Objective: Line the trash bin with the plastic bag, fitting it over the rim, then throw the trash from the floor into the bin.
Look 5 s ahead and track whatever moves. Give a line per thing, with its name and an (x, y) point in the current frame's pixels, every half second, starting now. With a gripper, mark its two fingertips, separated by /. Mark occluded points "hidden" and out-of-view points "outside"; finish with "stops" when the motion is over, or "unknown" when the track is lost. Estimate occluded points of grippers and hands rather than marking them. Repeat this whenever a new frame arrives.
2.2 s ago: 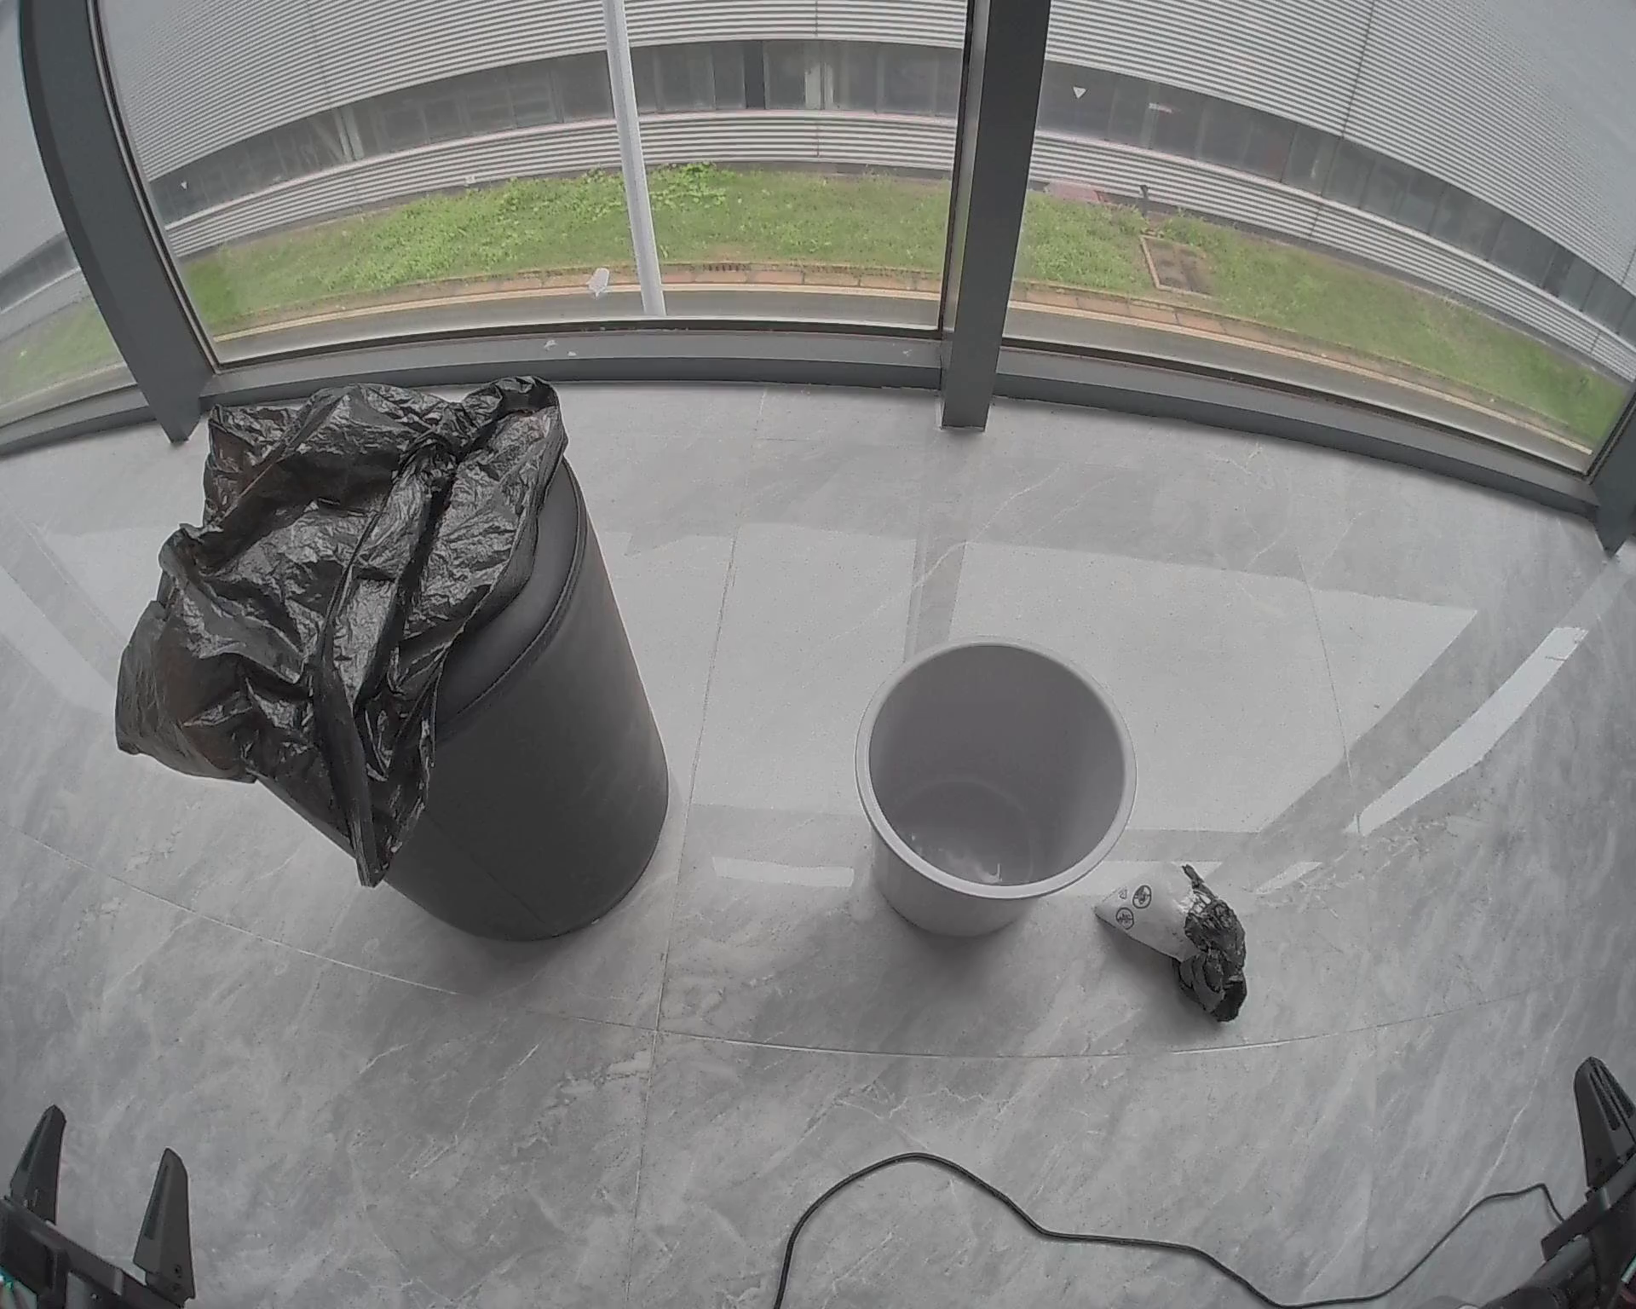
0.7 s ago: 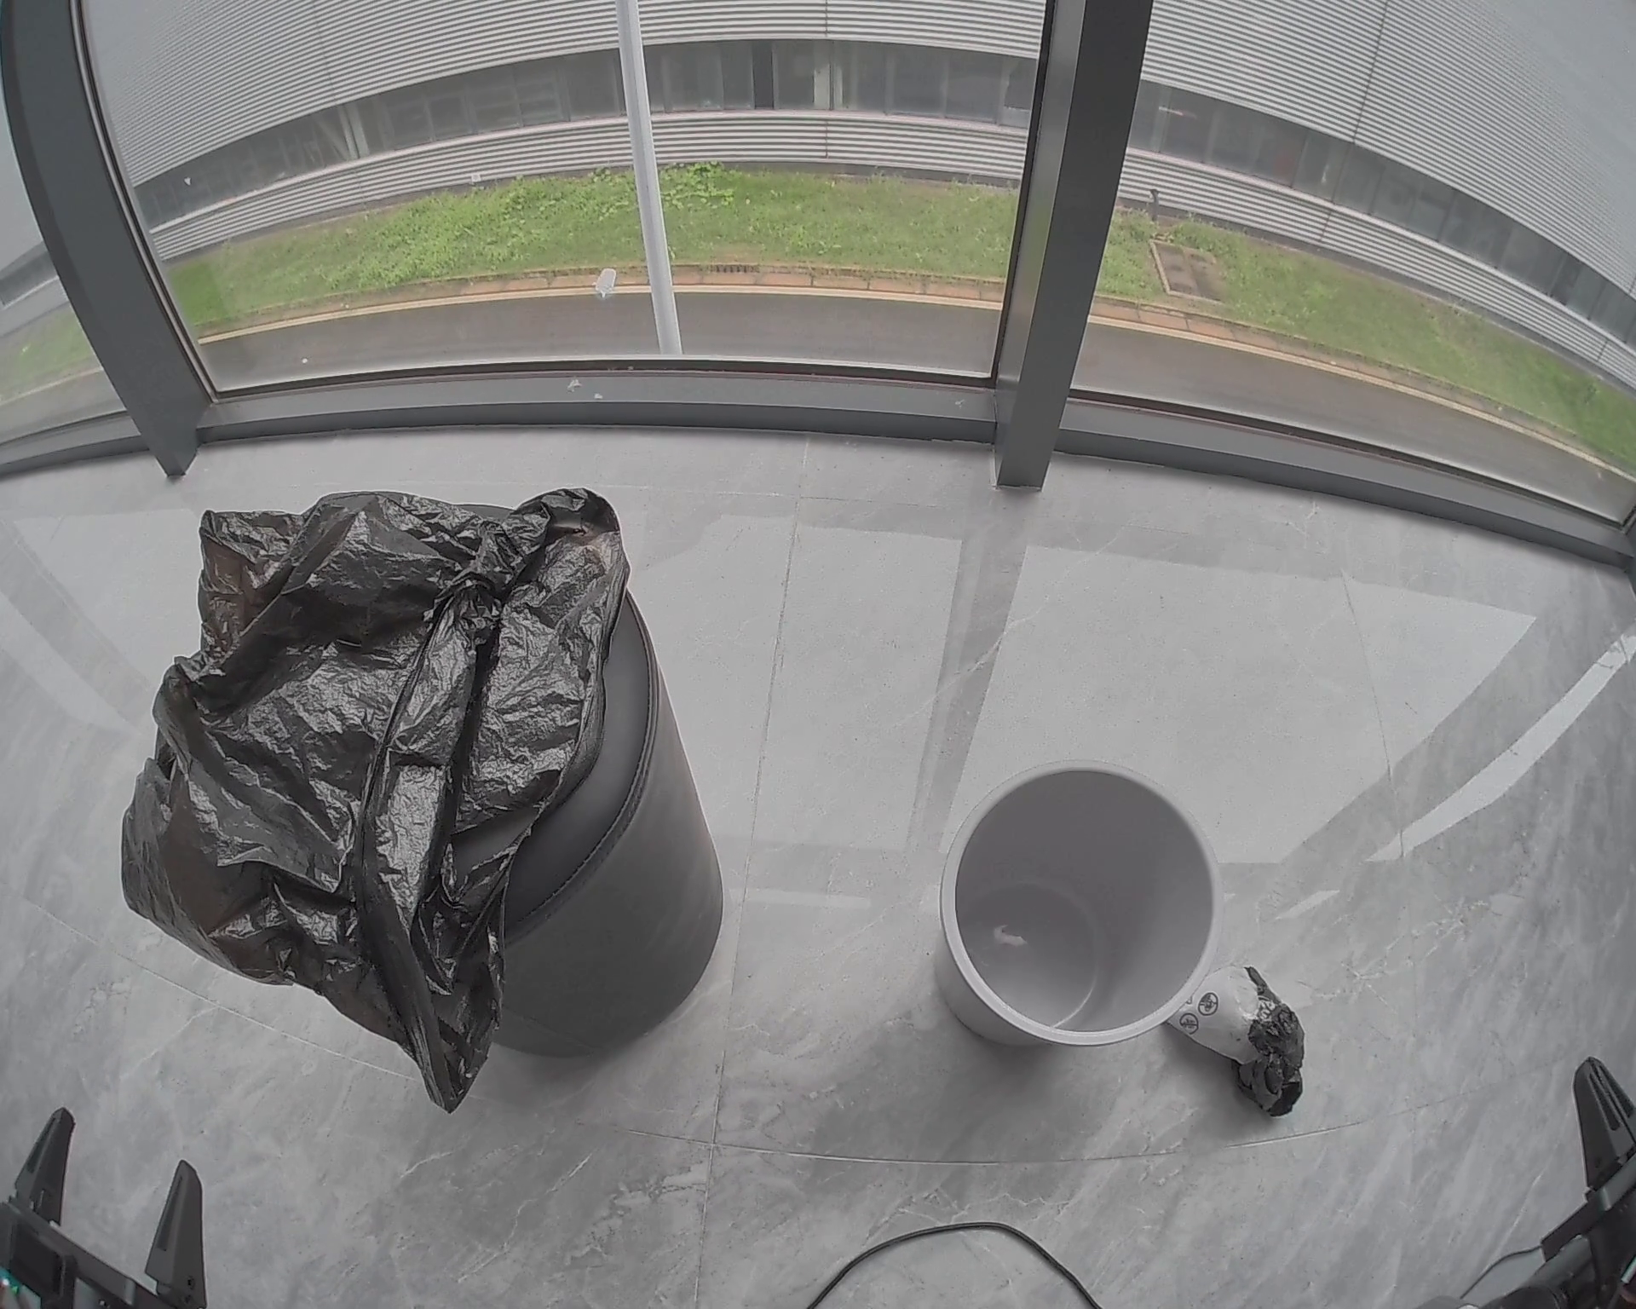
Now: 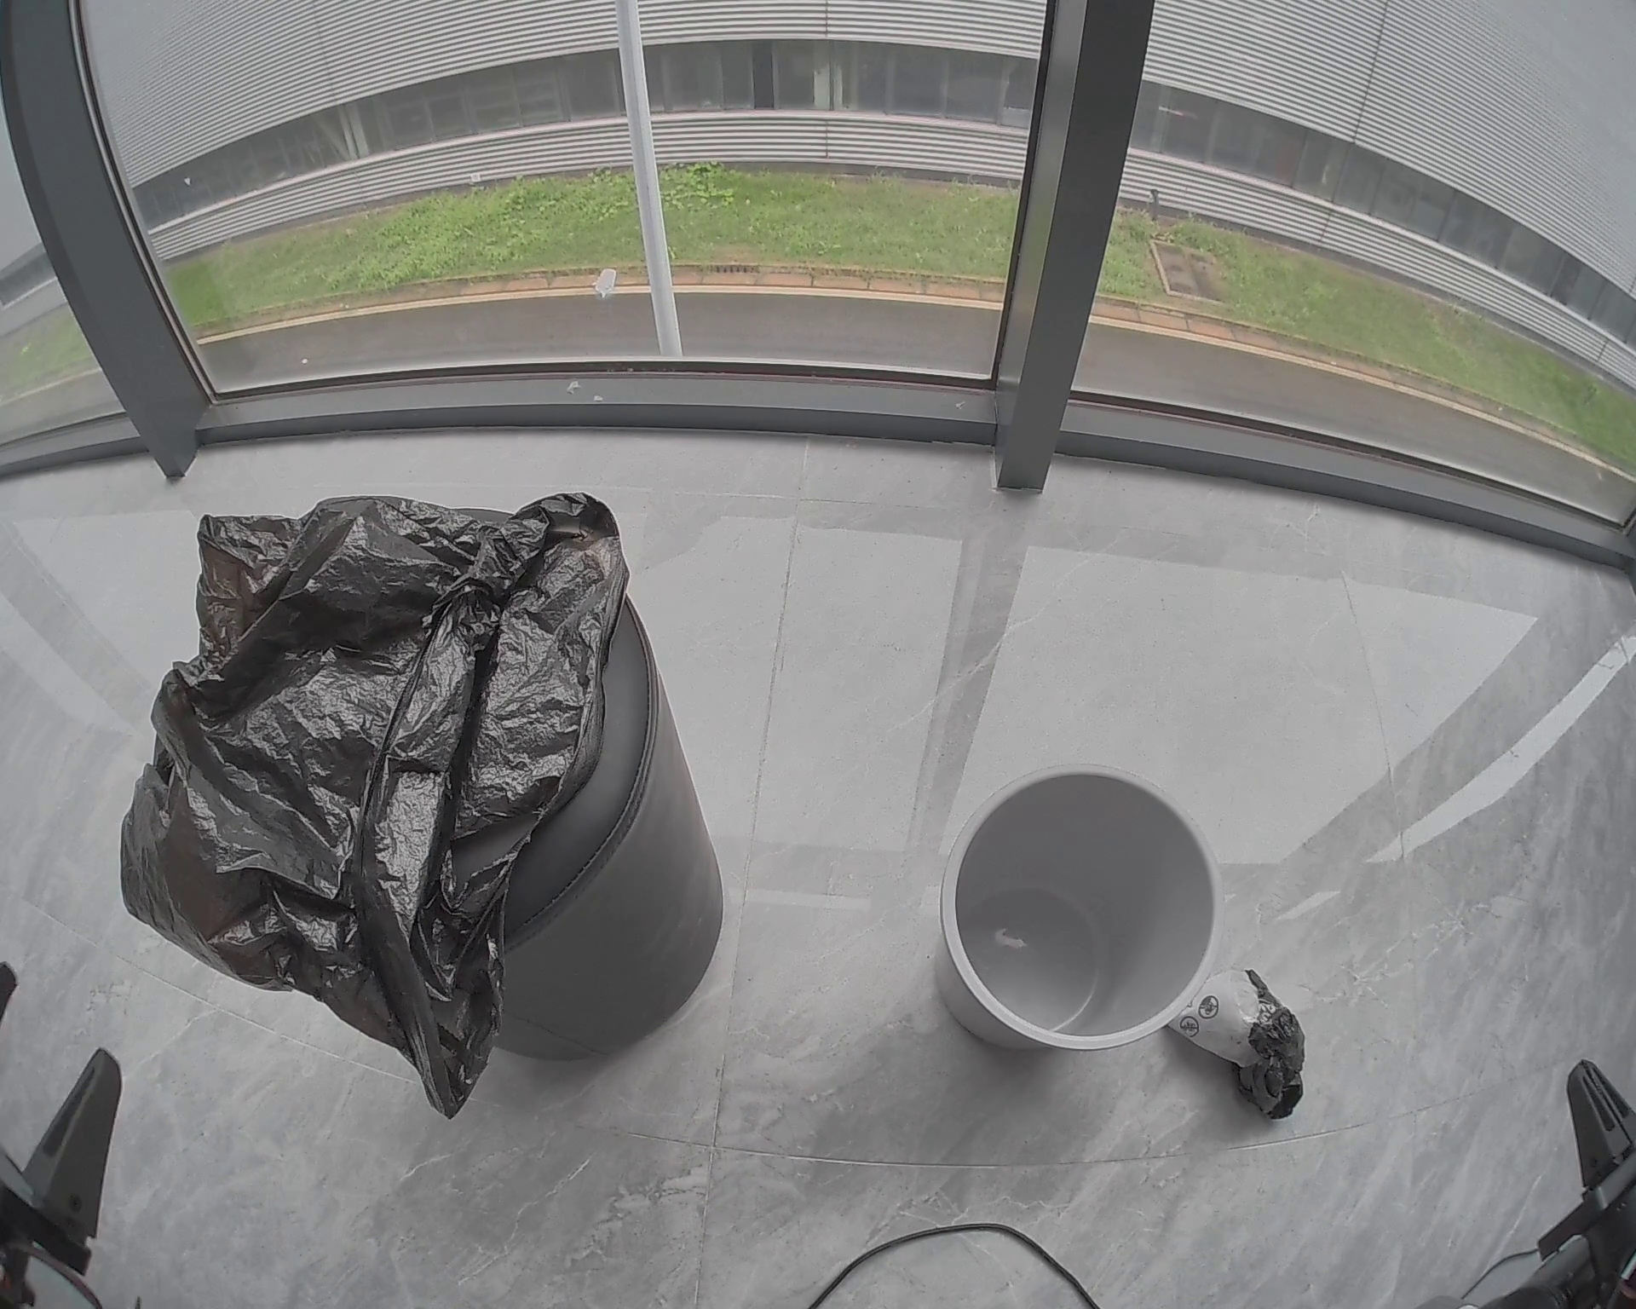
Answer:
black plastic bag: (373, 757) (373, 757) (373, 757) (373, 757) (373, 757) (375, 752) (386, 729) (397, 705) (485, 606) (529, 578) (557, 573)
robot's left gripper: (10, 973)/(103, 1061) (303, 970)/(353, 945) (370, 868)/(484, 865) (358, 818)/(488, 828) (367, 843)/(499, 862) (367, 839)/(500, 867) (409, 835)/(414, 837) (372, 669)/(377, 671) (423, 406)/(429, 408) (423, 346)/(430, 349) (446, 291)/(452, 293)
robot's right gripper: (1587, 1066)/(1590, 1063) (1563, 1074)/(1567, 1072) (1555, 1078)/(1559, 1076) (1548, 1082)/(1552, 1079) (1548, 1081)/(1552, 1079) (1550, 1081)/(1553, 1078) (1550, 1081)/(1553, 1078) (1550, 1080)/(1554, 1078) (1507, 1111)/(1567, 1066) (1601, 905)/outside (1292, 617)/(1381, 540)

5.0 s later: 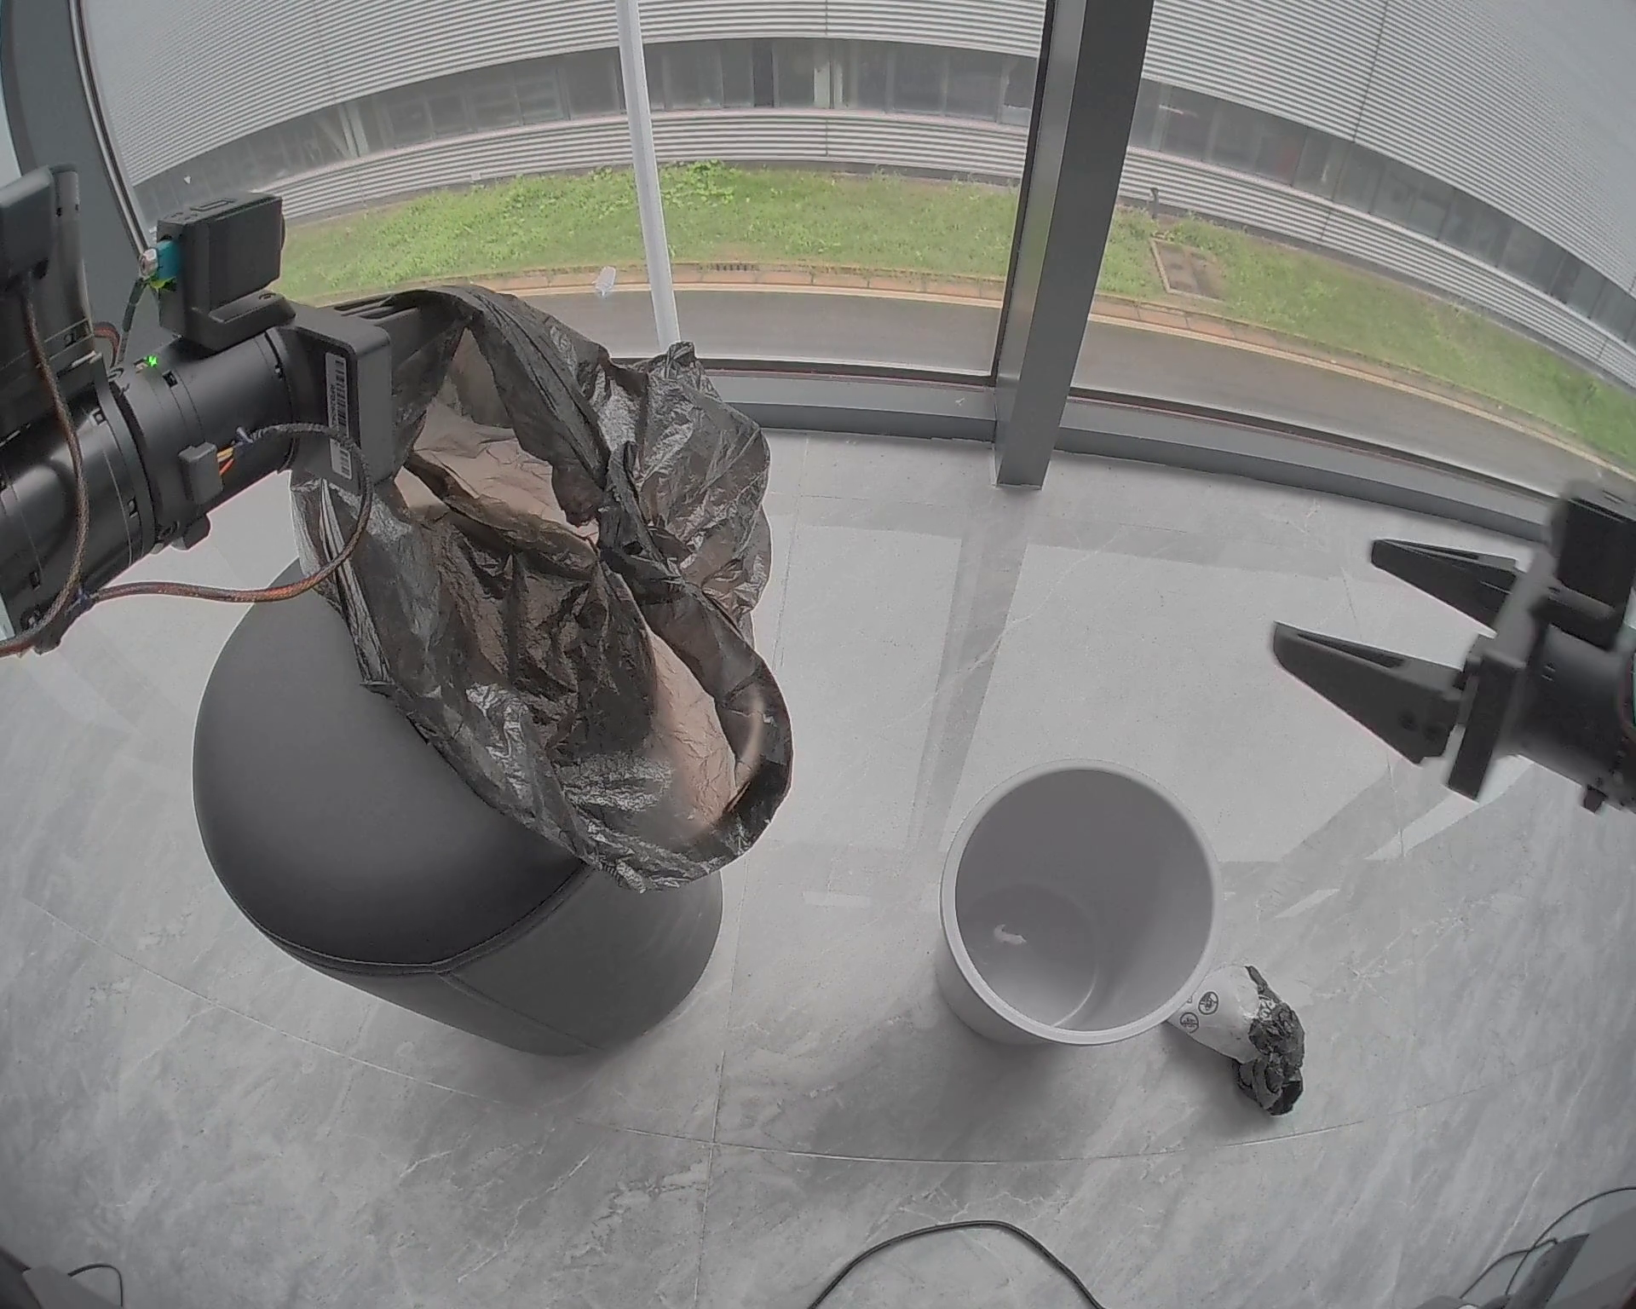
black plastic bag: (557, 573) (555, 543) (562, 532) (621, 546) (761, 597) (929, 649) (1028, 738) (1049, 815) (989, 896) (1025, 900) (1079, 971)
white paper cup stuffed with black plastic: (1245, 1033) (1245, 1033) (1245, 1033) (1245, 1033) (1245, 1033) (1245, 1033) (1228, 1037) (1183, 1054) (1173, 1063) (1173, 1064) hidden
robot's left gripper: (446, 291)/(452, 293) (482, 227)/(489, 228) (515, 223)/(522, 224) (553, 225)/(560, 228) (658, 274)/(664, 275) (815, 369)/(819, 367) (913, 539)/(917, 539) (935, 698)/(939, 698) (882, 860)/(885, 859) (920, 893)/(923, 893) (960, 953)/(963, 952)
robot's right gripper: (1292, 617)/(1381, 540) (817, 620)/(934, 523) (728, 678)/(838, 573) (747, 658)/(784, 620) (920, 664)/(924, 660) (1106, 677)/(1110, 674) (1147, 768)/(1151, 764) (1134, 827)/(1139, 824) (1056, 914)/(1060, 911) (1146, 937)/(1150, 935) (1216, 949)/(1219, 947)

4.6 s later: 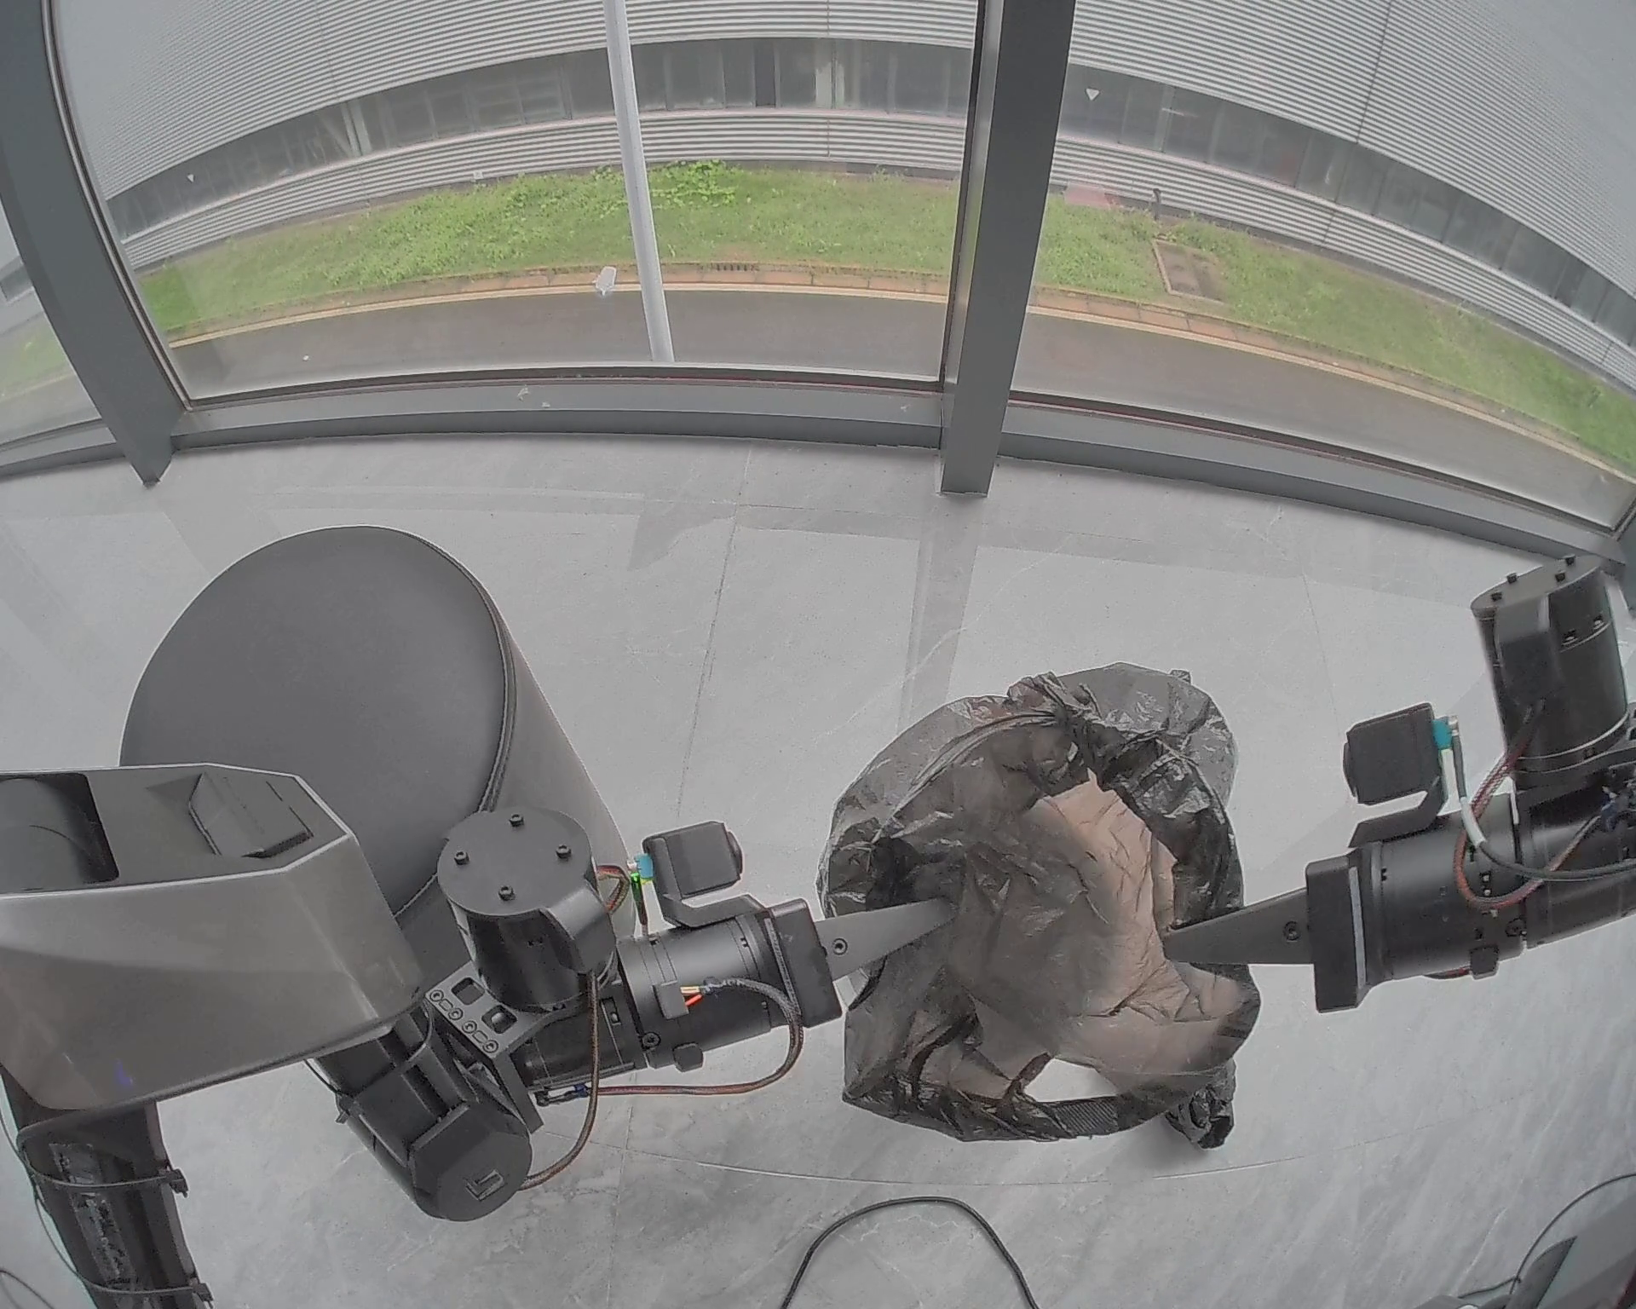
black plastic bag: (1038, 897) (1089, 989) (1047, 970) (1005, 951) (986, 941) (970, 969) (933, 985) (961, 976) (1001, 955) (991, 934) (989, 925)
robot's left gripper: (942, 907)/(946, 906) (957, 961)/(960, 960) (894, 1002)/(897, 1001) (824, 935)/(827, 933) (912, 877)/(915, 876) (903, 924)/(906, 922) (804, 919)/(806, 917) (912, 914)/(915, 913) (866, 922)/(869, 921) (868, 863)/(871, 862) (869, 849)/(872, 848)
robot's right gripper: (1175, 932)/(1179, 931) (1207, 959)/(1210, 957) (1047, 971)/(1051, 970) (957, 955)/(961, 956) (1085, 889)/(1089, 890) (1097, 924)/(1101, 924) (994, 993)/(998, 993) (1128, 901)/(1132, 901) (1150, 884)/(1153, 883) (1135, 828)/(1139, 826) (1102, 805)/(1176, 780)

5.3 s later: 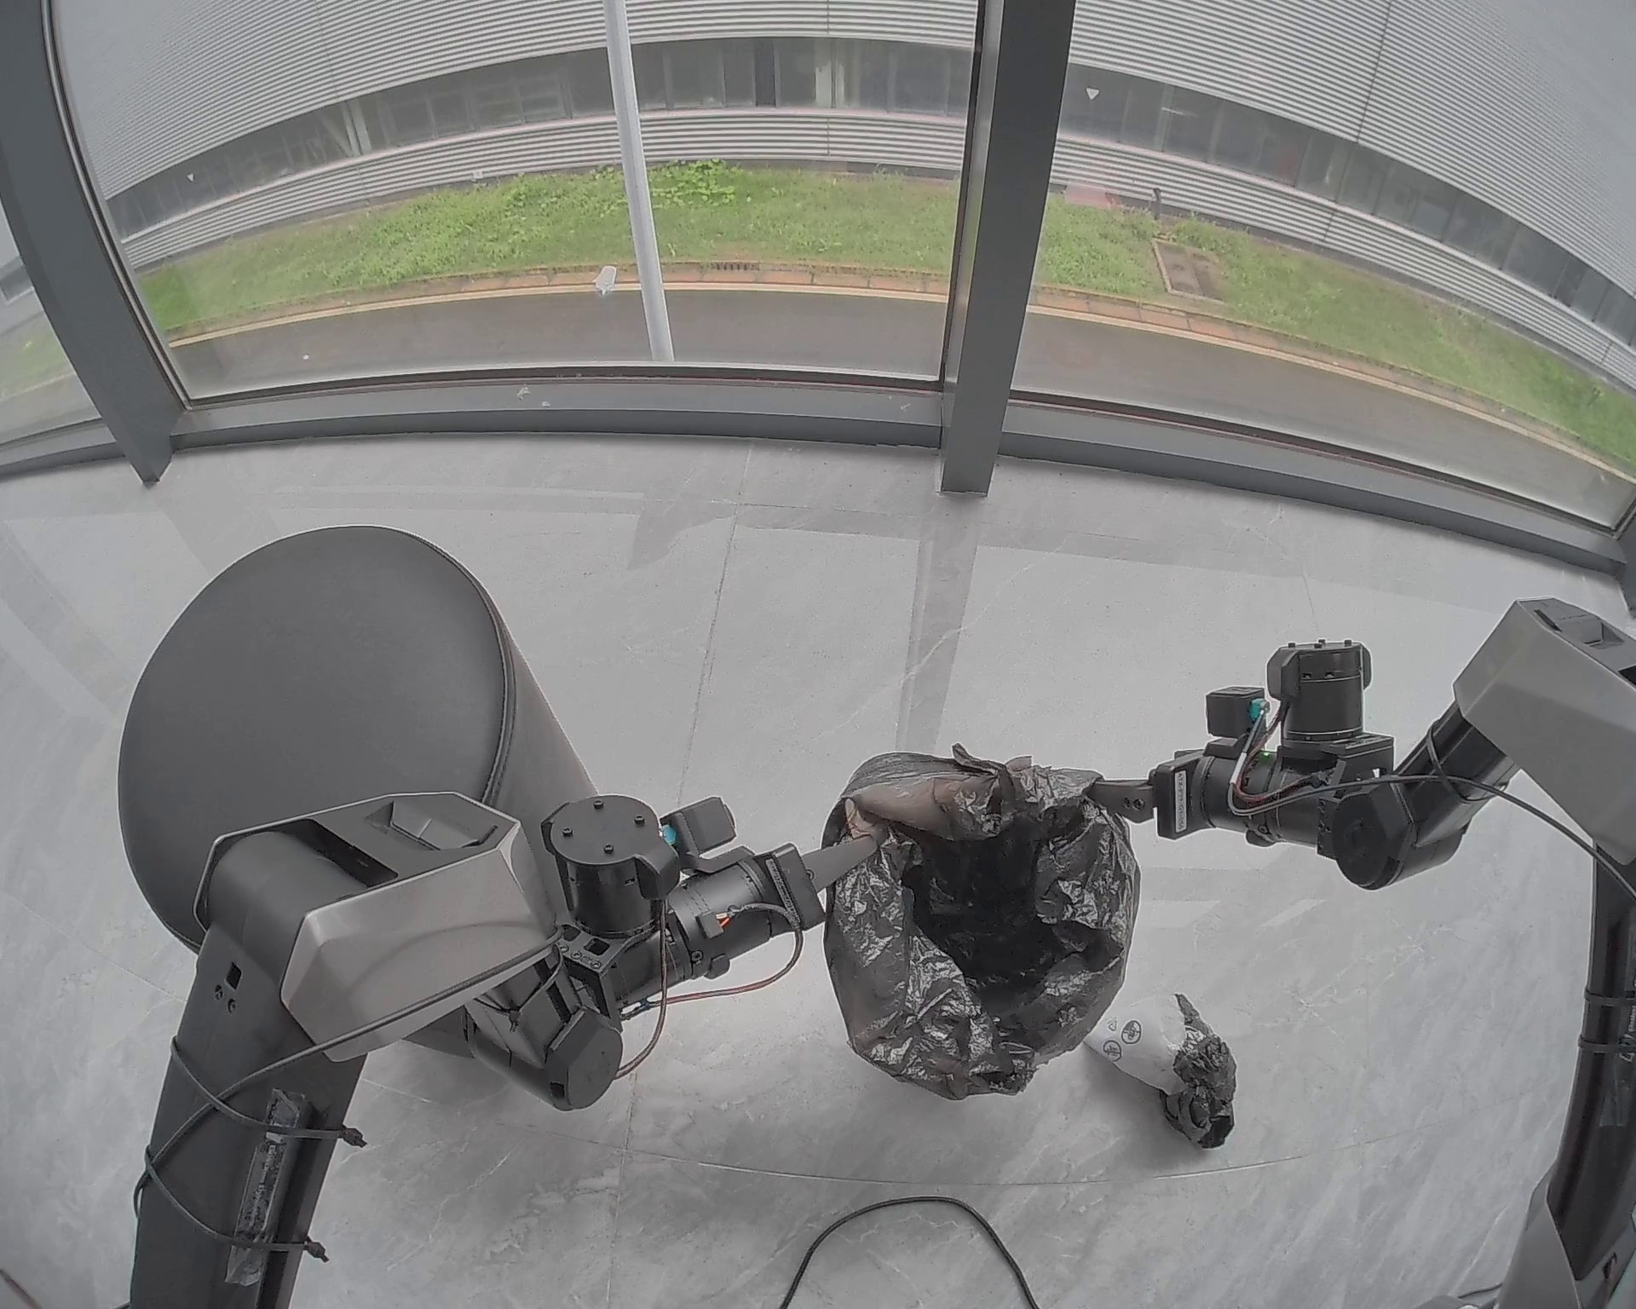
robot's left gripper: (869, 839)/(872, 838) (826, 823)/(828, 822) (823, 864)/(826, 863) (780, 866)/(849, 853) (767, 887)/(838, 872) (743, 906)/(819, 890) (751, 862)/(827, 848) (746, 889)/(822, 875) (760, 925)/(836, 909) (730, 937)/(813, 923) (758, 865)/(843, 823)
robot's right gripper: (1094, 779)/(1178, 753) (1084, 767)/(1169, 741) (1041, 744)/(1129, 721) (1035, 763)/(1124, 738) (1054, 807)/(1141, 775) (1081, 812)/(1169, 779) (1087, 828)/(1175, 794) (1095, 830)/(1183, 794) (1098, 825)/(1187, 789) (1138, 848)/(1225, 808) (1147, 866)/(1234, 821)

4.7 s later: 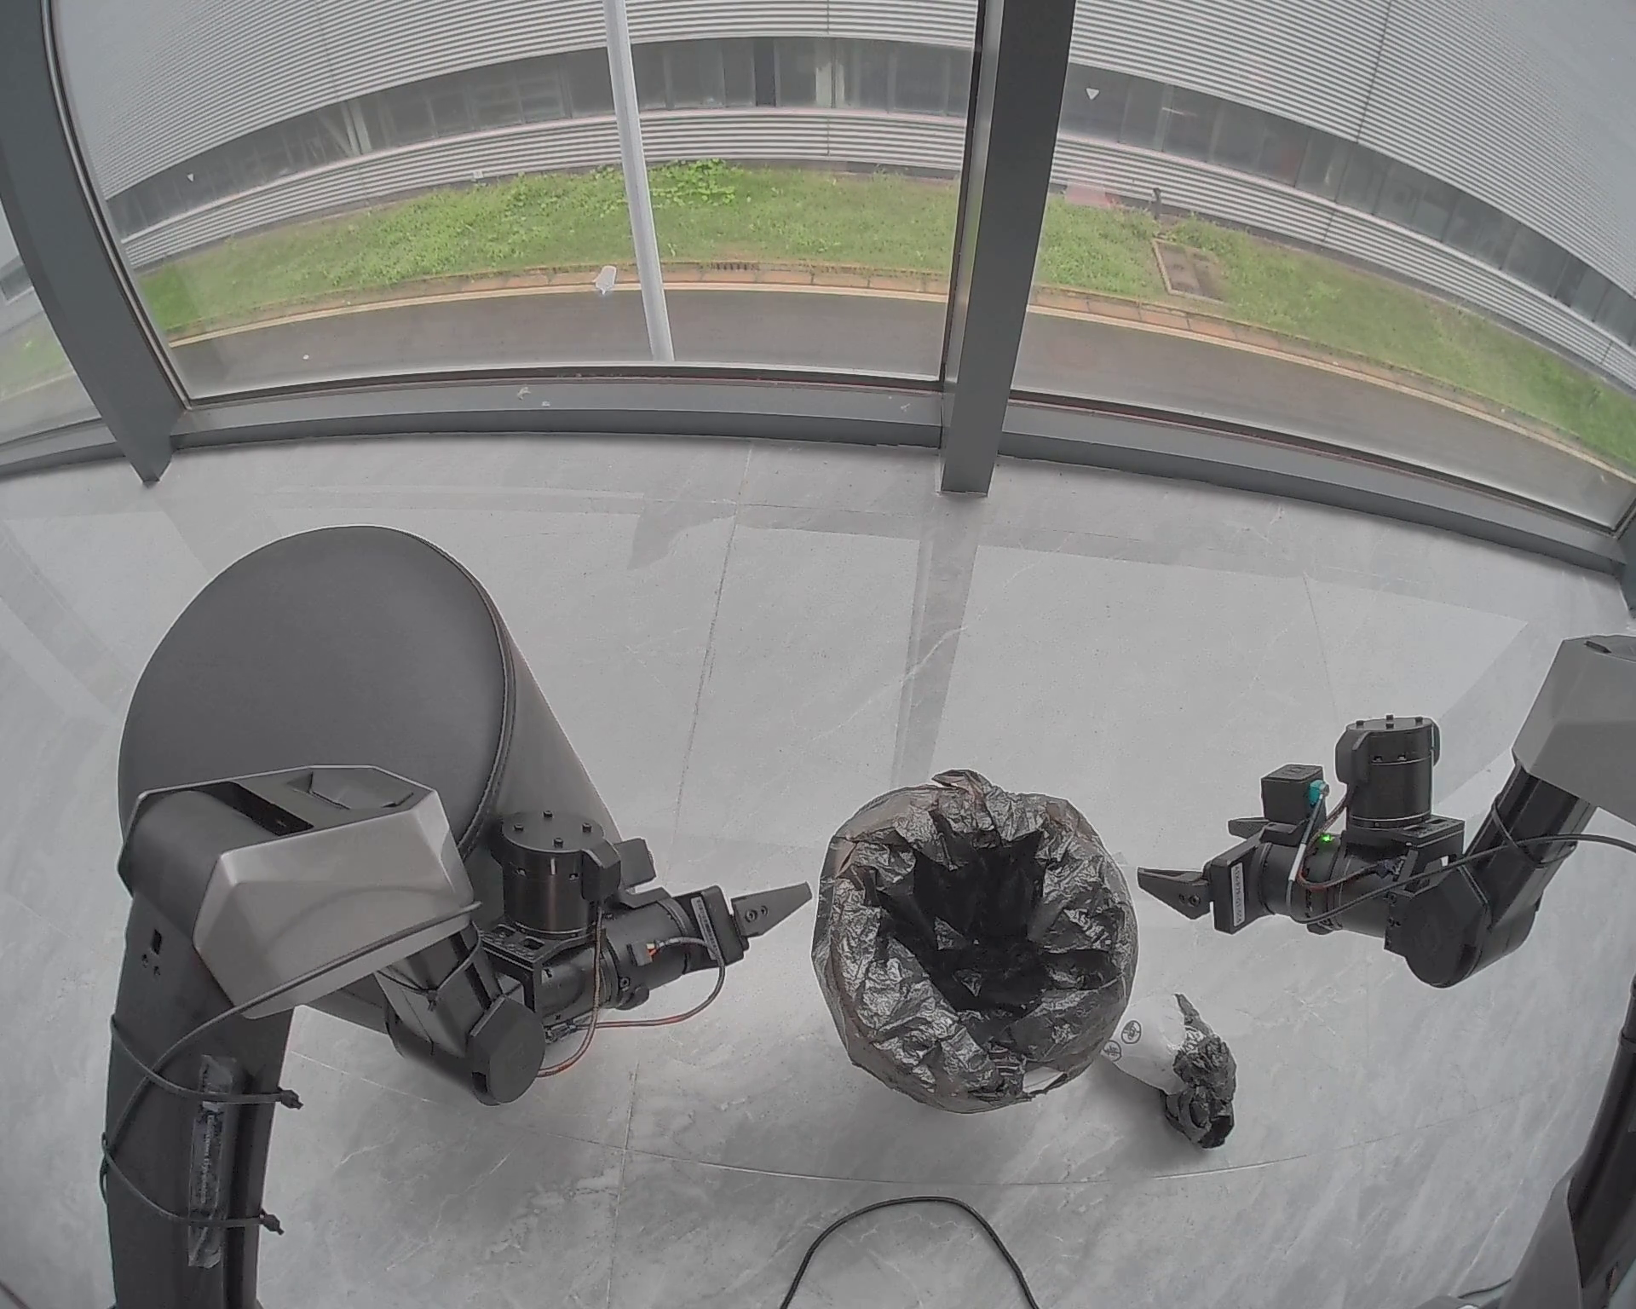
black plastic bag: (977, 941) (975, 891) (971, 854) stops
white paper cup stuffed with black plastic: (1173, 1064) (1170, 1025) (1168, 997) stops
robot's left gripper: (722, 907)/(807, 888) (774, 865)/(861, 826) (776, 863)/(865, 827) (779, 865)/(867, 830) (785, 875)/(873, 842) (783, 901)/(873, 870) (803, 905)/(894, 877) stops
robot's right gripper: (1146, 865)/(1232, 822) (1135, 875)/(1222, 827) (1081, 853)/(1175, 806) (1126, 893)/(1219, 847) (1068, 879)/(1163, 822) (1051, 913)/(1143, 847) (1049, 965)/(1138, 893) (1070, 991)/(1158, 915) (1038, 892)/(1132, 824) (1060, 907)/(1152, 846) (1089, 956)/(1180, 892)

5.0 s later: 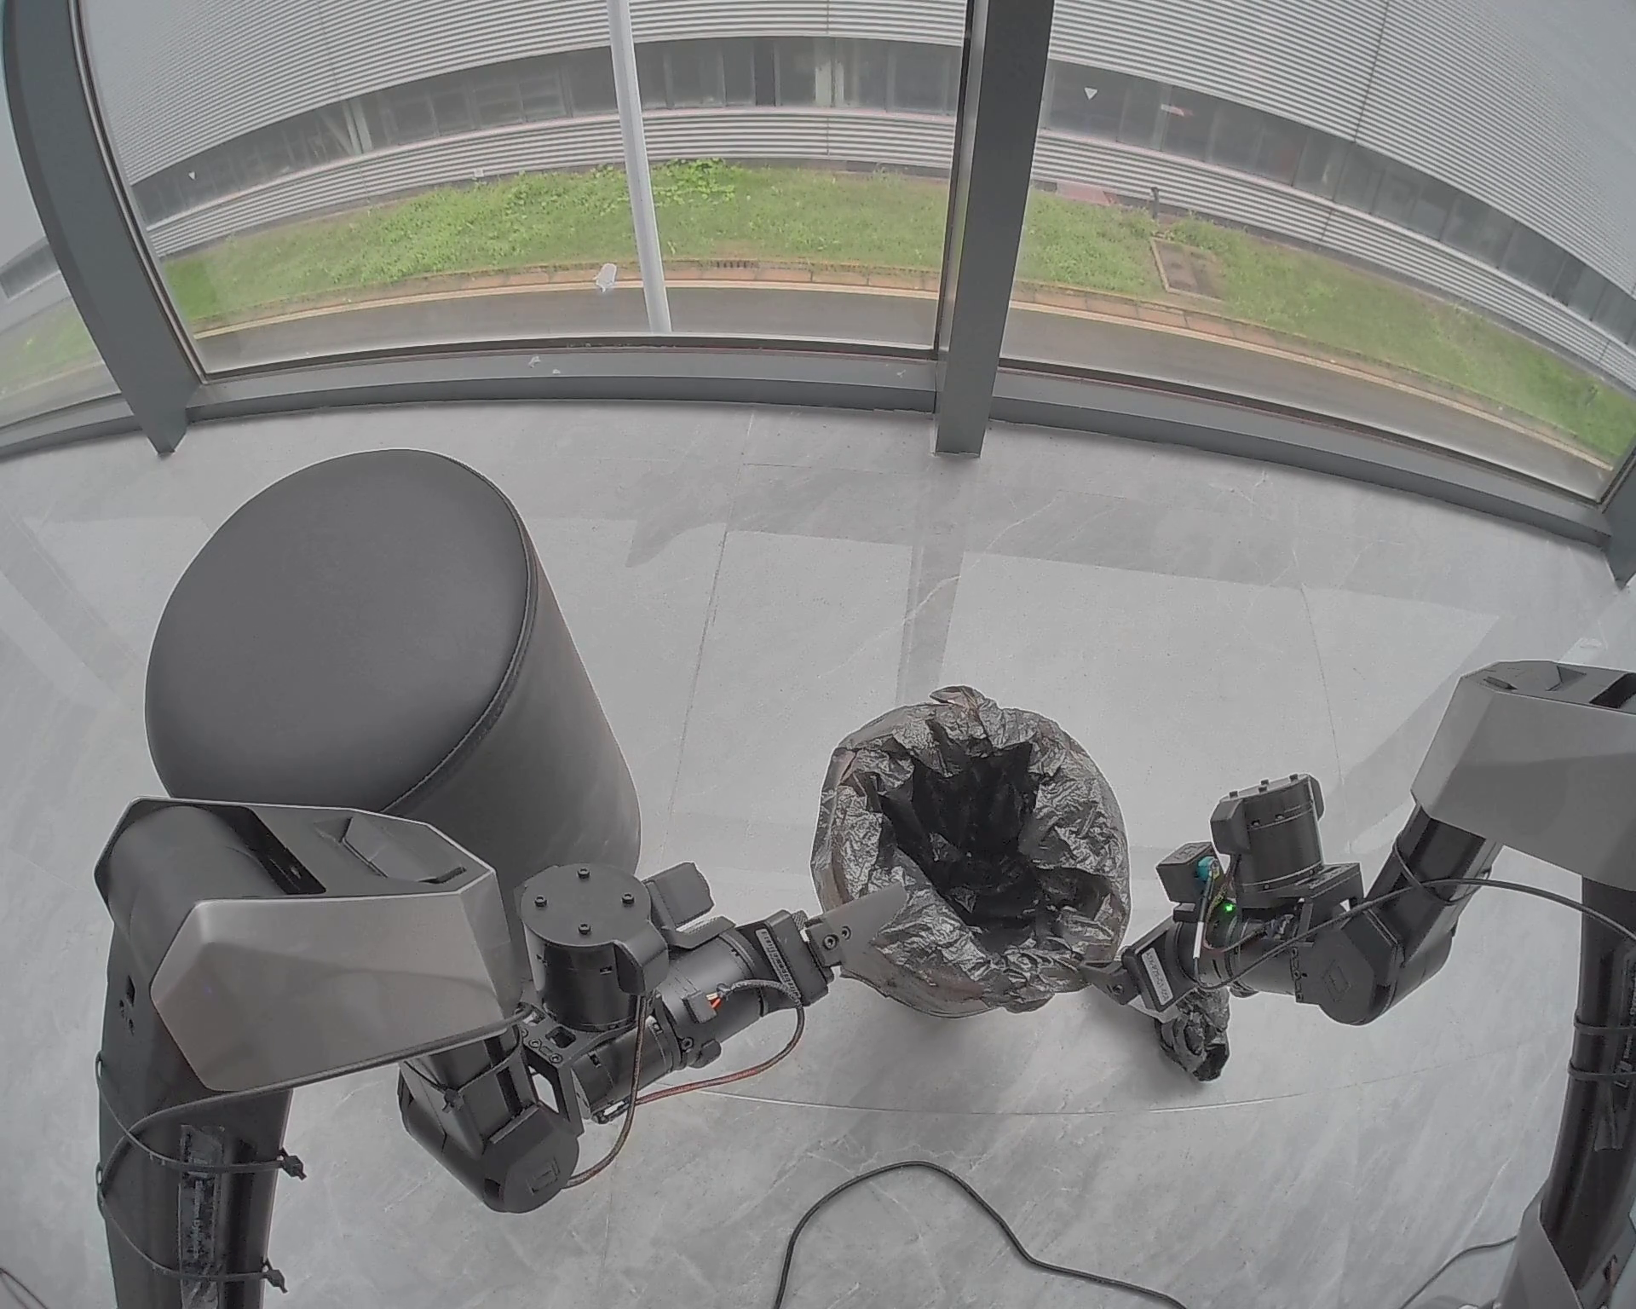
white paper cup stuffed with black plastic: (1168, 997) (1168, 997) (1168, 997) (1168, 997) (1168, 997) (1168, 997) (1179, 1001) (1197, 1009) (1216, 1016) (1247, 754) (1002, 708)
robot's left gripper: (809, 914)/(900, 889) (808, 917)/(899, 892) (810, 912)/(902, 887) (828, 898)/(924, 872) (832, 895)/(928, 868) (831, 919)/(927, 893) (833, 931)/(928, 907) (826, 935)/(920, 910) (828, 844)/(922, 812) (808, 753)/(907, 720) (774, 717)/(874, 680)
robot's right gripper: (1089, 956)/(1180, 892) (1112, 973)/(1202, 913) (1156, 972)/(1244, 914) (1225, 922)/(1284, 845) (1201, 844)/(1244, 770) (1157, 922)/(1189, 848) (1157, 977)/(1183, 908) (1143, 1055)/(1167, 990) (1183, 1039)/(1211, 1006) (1242, 755)/(1249, 750) (1013, 692)/(1023, 683)

